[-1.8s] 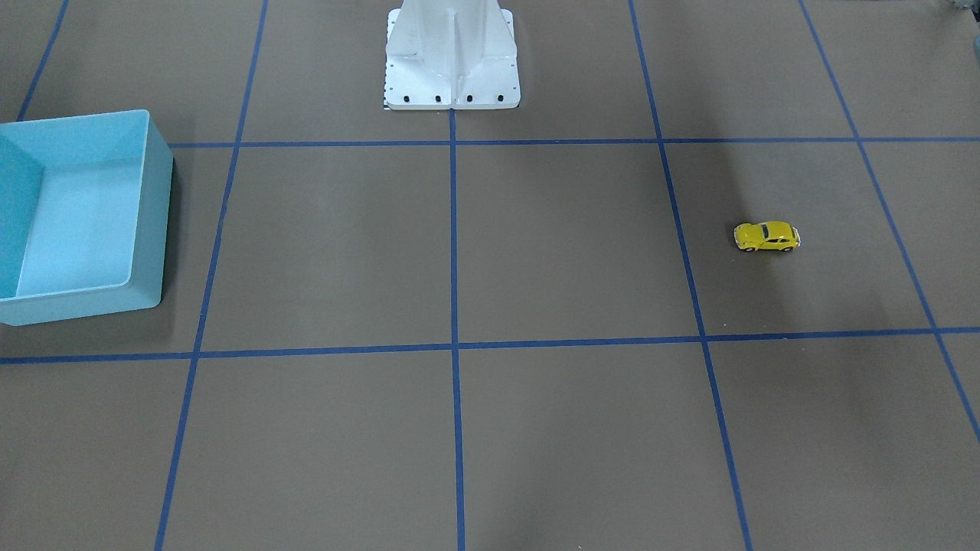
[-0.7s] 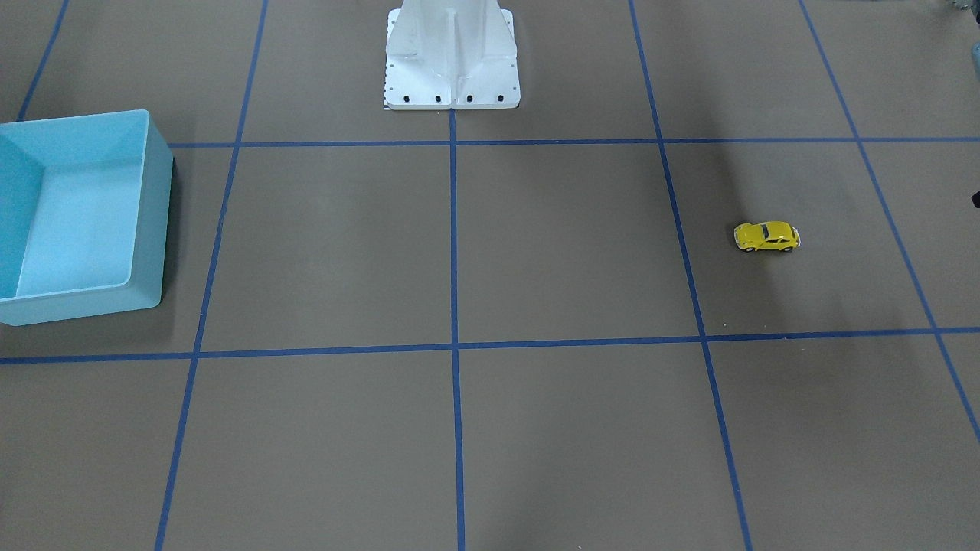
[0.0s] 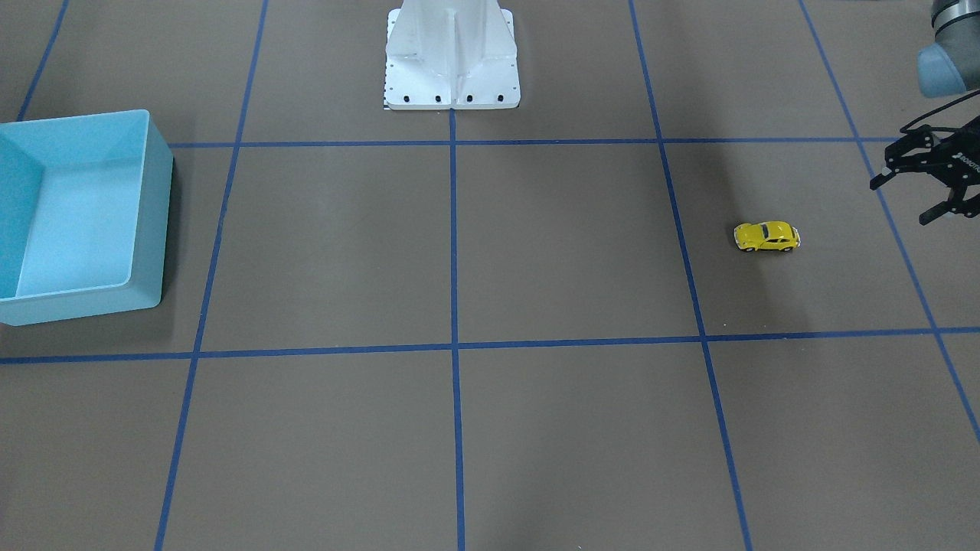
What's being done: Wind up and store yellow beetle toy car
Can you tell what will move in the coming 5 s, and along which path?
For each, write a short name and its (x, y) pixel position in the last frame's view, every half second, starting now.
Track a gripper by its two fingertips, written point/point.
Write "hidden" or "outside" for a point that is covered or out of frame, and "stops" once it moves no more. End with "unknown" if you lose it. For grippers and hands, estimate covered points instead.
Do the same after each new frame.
robot's left gripper: (915, 221)/(870, 188) (920, 221)/(871, 185) (910, 203)/(859, 166) (888, 199)/(863, 151) (866, 212)/(851, 163) (866, 221)/(845, 174) (834, 225)/(815, 180) (786, 204)/(773, 163) (771, 197)/(762, 158) (789, 208)/(775, 168) (782, 231)/(767, 190)

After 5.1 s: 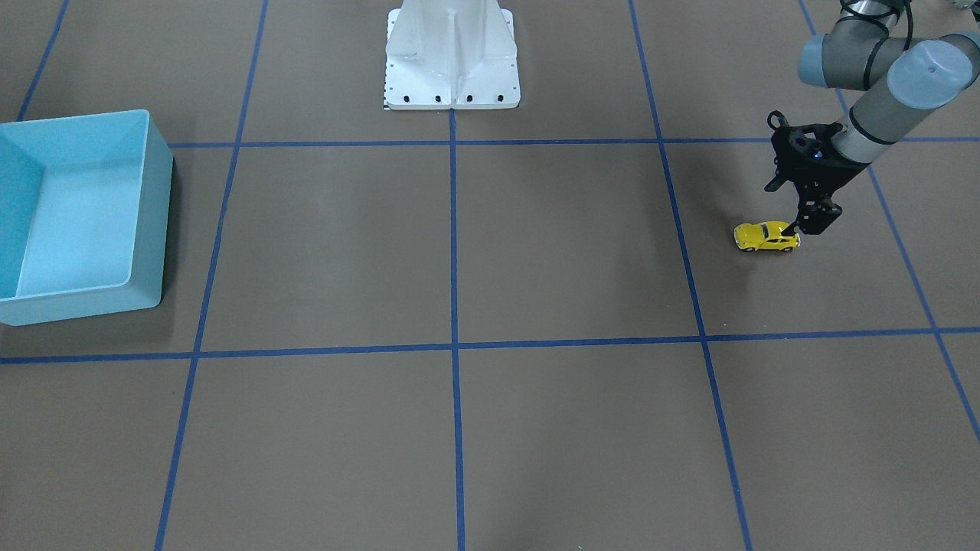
yellow beetle toy car: (767, 236) (767, 236) (767, 236) (767, 236) (768, 235) (769, 234) (752, 240) (734, 246) (697, 251) (649, 254) (646, 256)
robot's left gripper: (782, 234)/(767, 193) (781, 248)/(766, 207) (782, 251)/(768, 208) (780, 256)/(767, 213) (776, 253)/(765, 218) (773, 246)/(766, 225) (768, 249)/(761, 228) (742, 254)/(737, 232) (698, 265)/(695, 243) (648, 267)/(646, 245) (644, 270)/(643, 249)

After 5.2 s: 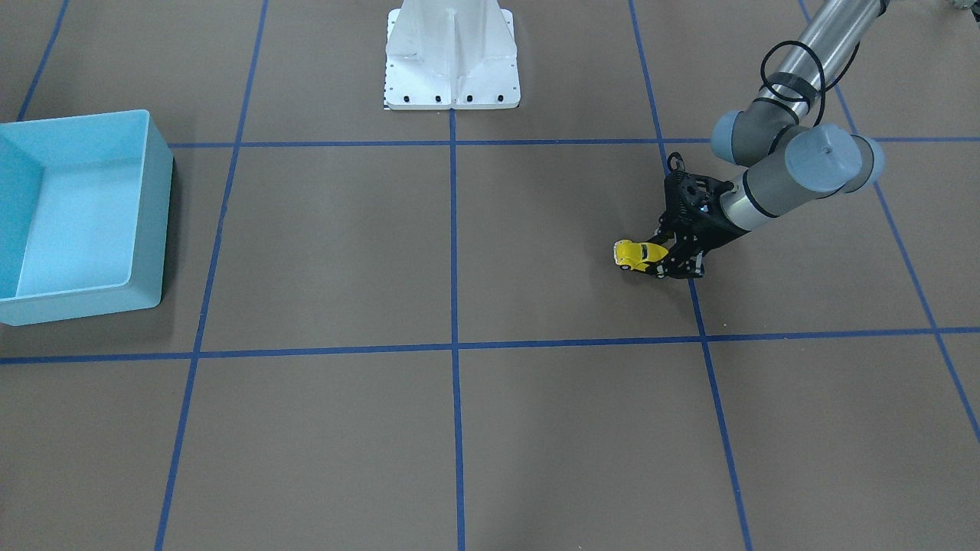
yellow beetle toy car: (646, 257) (656, 256) (666, 254) (676, 253) (677, 250) (664, 251) (647, 254) (630, 256) (626, 258) (635, 258) (650, 257)
robot's left gripper: (646, 271)/(645, 249) (652, 269)/(651, 247) (664, 267)/(662, 246) (679, 265)/(677, 243) (681, 264)/(679, 242) (664, 260)/(663, 238) (631, 264)/(629, 242) (623, 269)/(621, 247) (627, 270)/(625, 248) (634, 269)/(632, 247) (649, 268)/(646, 246)

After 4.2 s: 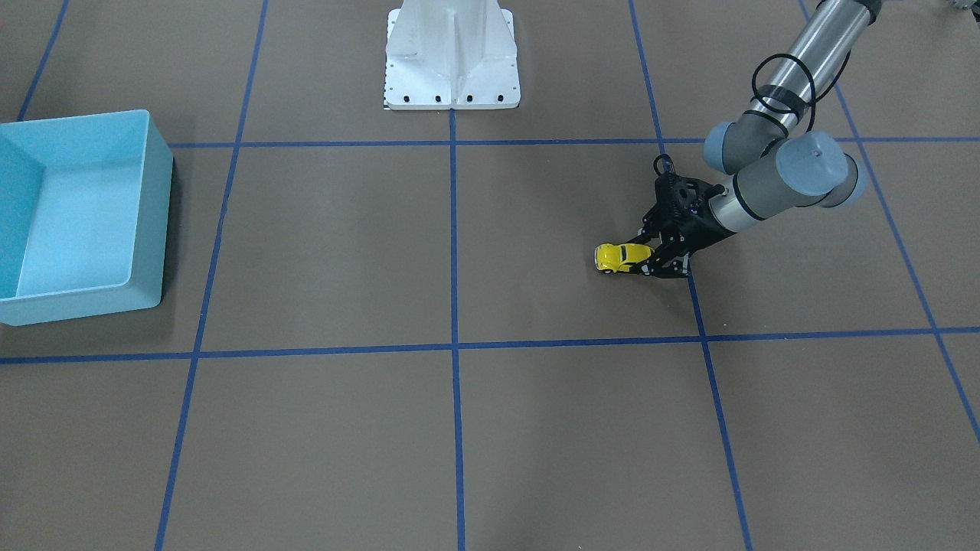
yellow beetle toy car: (628, 259) (643, 257) (658, 256) (636, 256) (601, 256) (531, 258) (392, 264) (308, 269) (224, 273) (205, 274) (205, 274)
robot's left gripper: (630, 270)/(628, 248) (640, 268)/(638, 246) (658, 268)/(655, 246) (679, 265)/(675, 244) (697, 267)/(689, 230) (715, 270)/(704, 226) (768, 283)/(747, 237) (912, 282)/(866, 241) outside/(963, 228) outside outside

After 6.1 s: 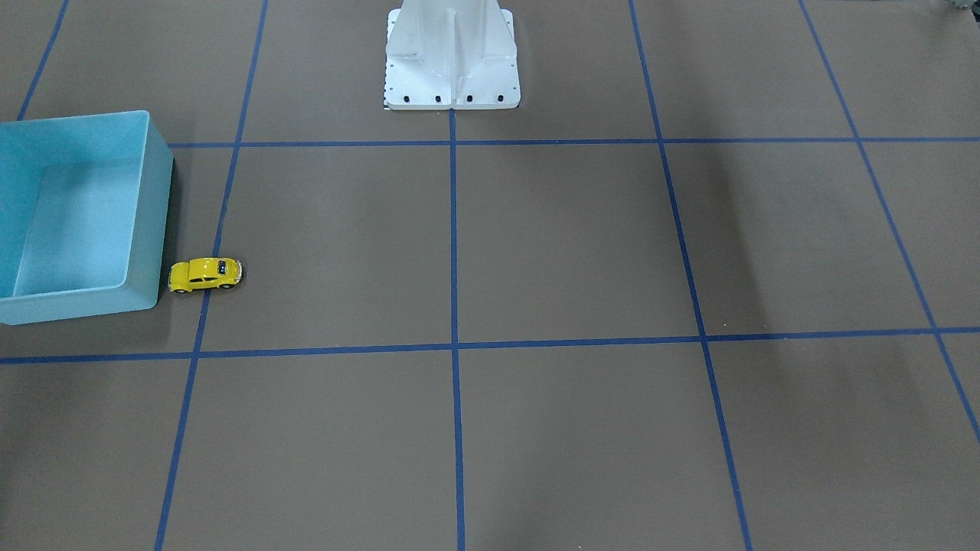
yellow beetle toy car: (205, 274) (205, 274) (205, 274) (205, 274) (205, 274) (205, 274) (205, 274) (205, 274) (194, 280) (182, 286) (168, 292)
robot's right gripper: outside outside (148, 235)/(97, 289) (196, 225)/(175, 280) (189, 231)/(180, 281) (170, 237)/(162, 287) (170, 251)/(164, 301) (185, 252)/(182, 301) (187, 259)/(186, 298) (164, 280)/(167, 303) (147, 291)/(148, 316)

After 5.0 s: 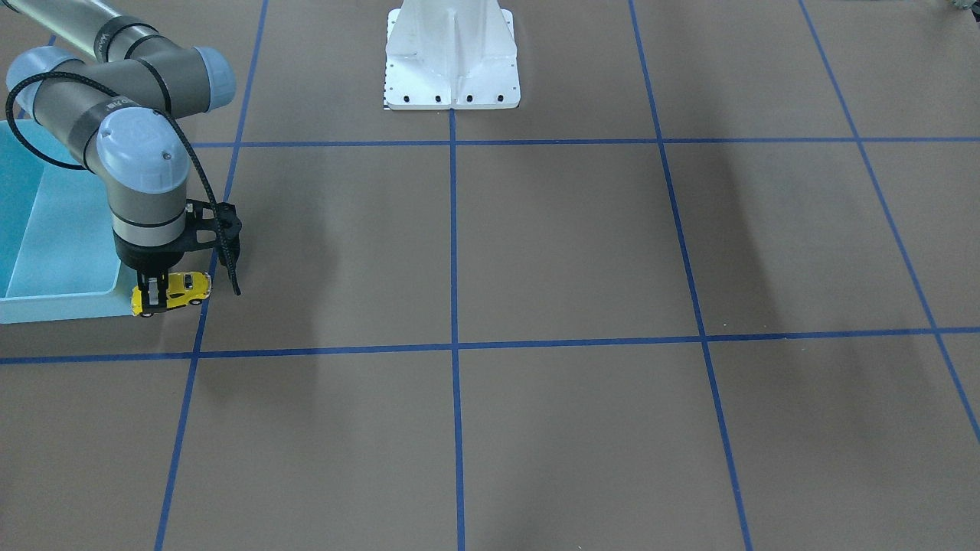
yellow beetle toy car: (171, 292) (132, 294) (95, 270) (58, 242) (66, 227) (92, 228) (102, 238) stops
robot's right gripper: (149, 290)/(151, 314) (108, 290)/(105, 318) (62, 263)/(56, 291) (18, 226)/(11, 252) (39, 222)/(34, 247) (71, 209)/(68, 248) (47, 203)/(35, 258) outside outside outside outside

